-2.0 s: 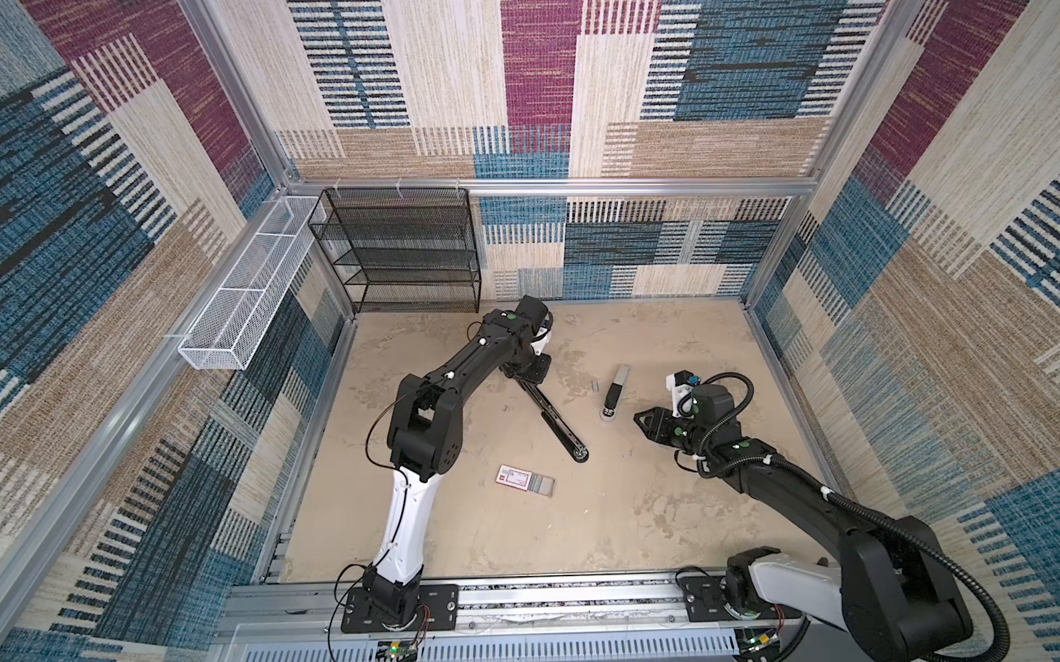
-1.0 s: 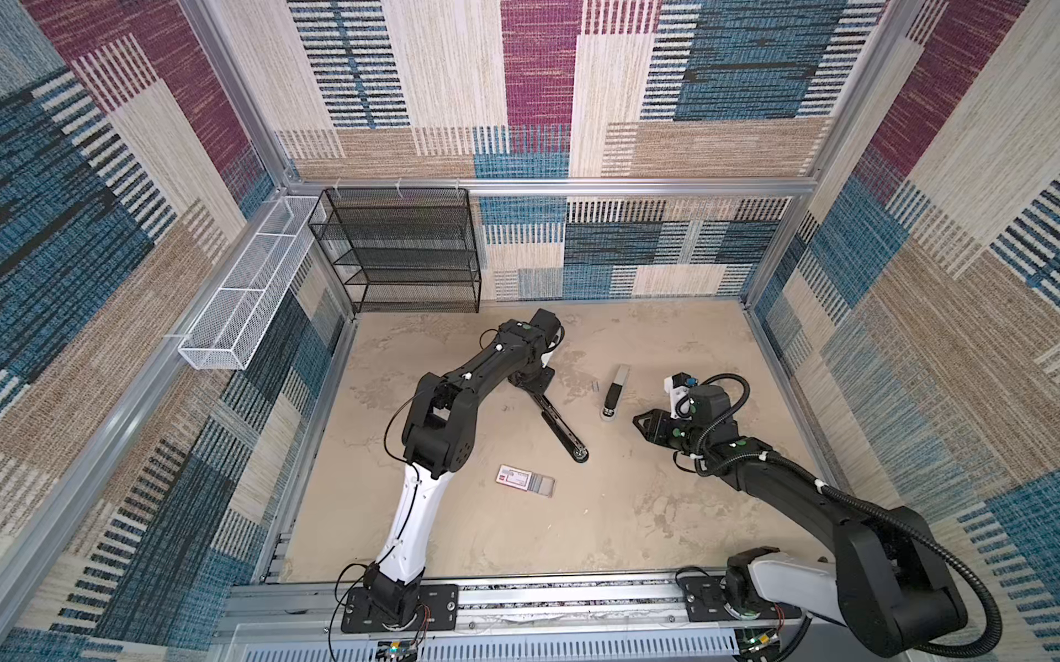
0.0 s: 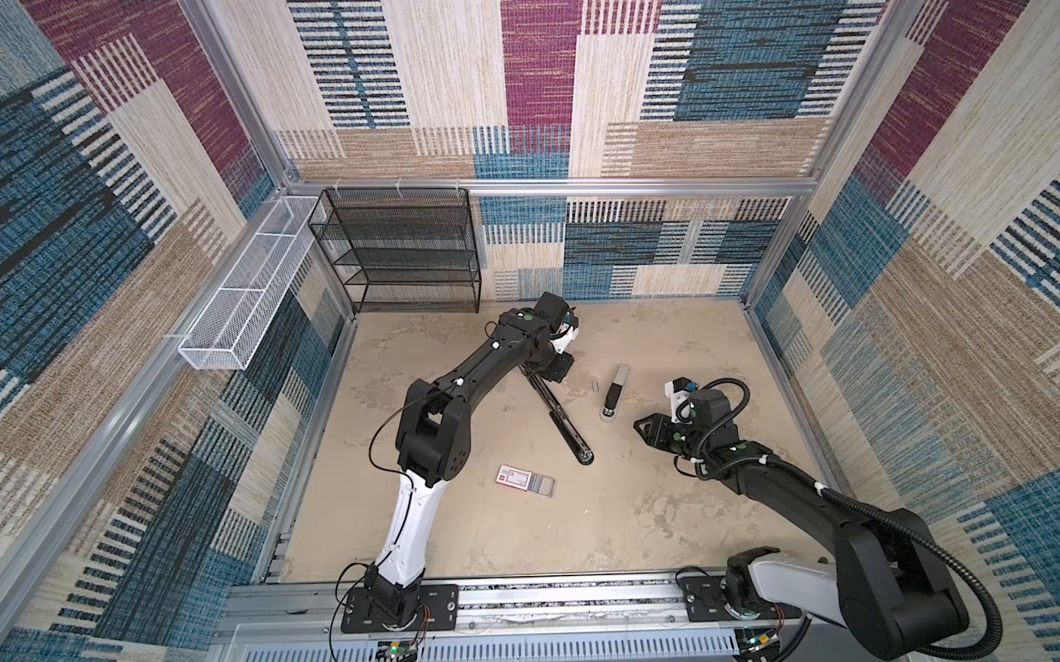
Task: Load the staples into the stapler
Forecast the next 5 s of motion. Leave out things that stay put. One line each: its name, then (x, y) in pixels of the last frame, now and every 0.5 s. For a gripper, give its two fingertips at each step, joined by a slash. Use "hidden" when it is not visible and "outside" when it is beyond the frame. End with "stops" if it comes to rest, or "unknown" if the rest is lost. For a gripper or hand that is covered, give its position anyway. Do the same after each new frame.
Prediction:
long black stapler: (560, 415) (560, 415) (560, 415) (559, 415) (561, 424) (567, 420) (575, 402) (578, 381) (545, 399) (546, 409) (547, 417)
robot's left gripper: (558, 376)/(558, 376) (518, 384)/(536, 389) (467, 422)/(489, 419) (460, 429)/(480, 424) (461, 428)/(480, 423) (463, 422)/(482, 416) (462, 407)/(482, 401) (463, 408)/(482, 403) (461, 420)/(479, 414) (460, 424)/(479, 418) (465, 428)/(483, 423)
robot's right gripper: (635, 425)/(645, 428) (622, 414)/(638, 417) (556, 392)/(577, 388) (537, 402)/(555, 396) (539, 397)/(545, 395) (547, 389)/(549, 389) (551, 378)/(549, 385) (549, 356)/(547, 362) (536, 369)/(542, 370) (529, 387)/(537, 386) (530, 383)/(547, 380)

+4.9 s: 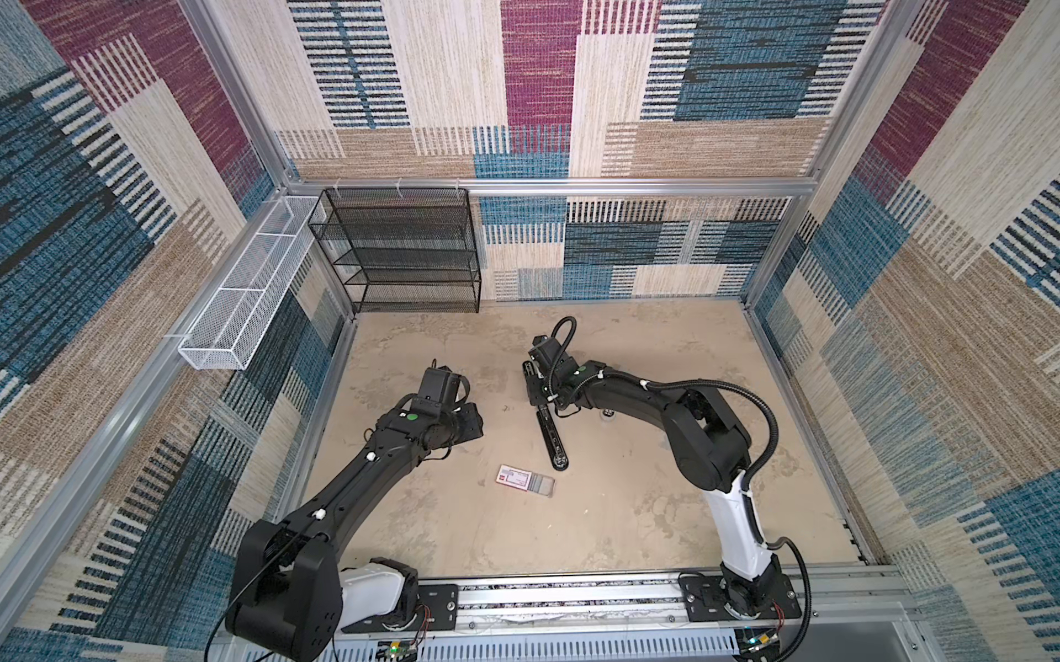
silver staple strip: hidden hidden (595, 386) (595, 386) hidden hidden hidden (571, 354) (572, 365) (576, 377) (574, 380)
robot's left gripper: (462, 428)/(481, 422) (486, 423)/(502, 418) (506, 423)/(521, 419) (506, 424)/(521, 420) (506, 425)/(521, 421) (506, 426)/(520, 422) (506, 427)/(520, 423) (510, 405)/(526, 402) (539, 383)/(544, 382) (552, 379)/(555, 381) (560, 385)/(564, 387)
robot's right gripper: (529, 389)/(544, 386) (572, 369)/(581, 368) (587, 368)/(594, 368) (589, 374)/(594, 374) (590, 379)/(595, 379) (587, 382)/(591, 381) (588, 385)/(588, 385) (575, 358)/(575, 358) (573, 358)/(573, 358) (574, 364)/(574, 364) (568, 371)/(568, 371)

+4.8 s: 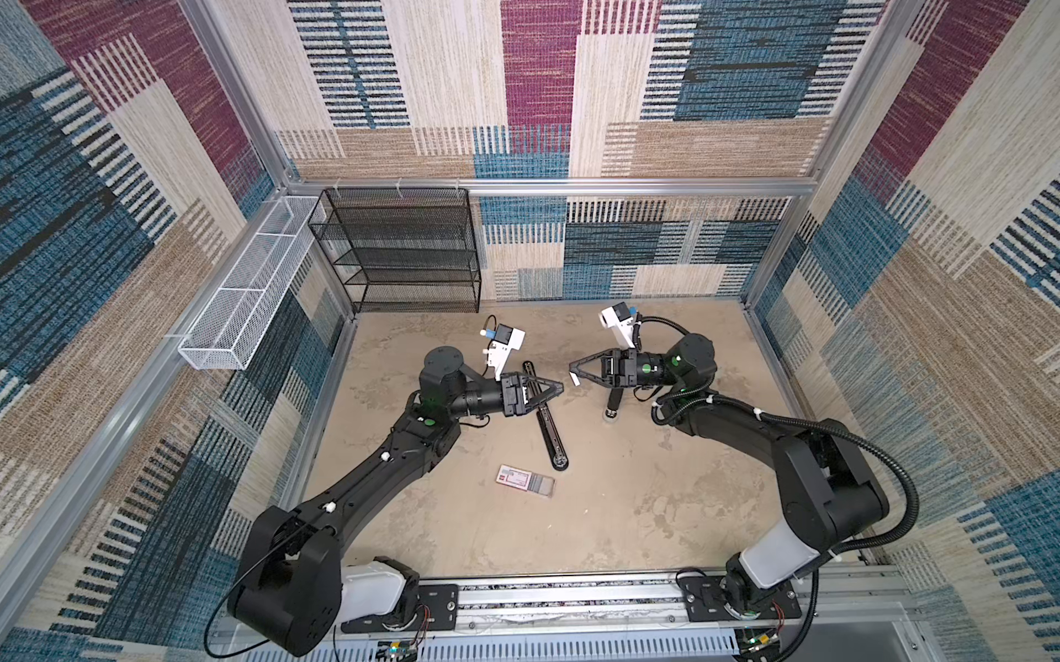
robot's left gripper: (557, 386)/(562, 387) (564, 386)/(569, 388) (569, 387)/(572, 388) (569, 384)/(572, 385) (571, 385)/(572, 385) (567, 387)/(569, 387) (540, 399)/(545, 398) (534, 408)/(539, 407) stops
robot's right gripper: (571, 367)/(571, 367) (565, 374)/(565, 374) (565, 374)/(565, 374) (566, 377)/(566, 377) (567, 374)/(567, 374) (578, 360)/(576, 361) (577, 391)/(581, 392) (561, 451)/(565, 450) (554, 450)/(558, 450) (574, 448)/(578, 447) (575, 445)/(579, 444)

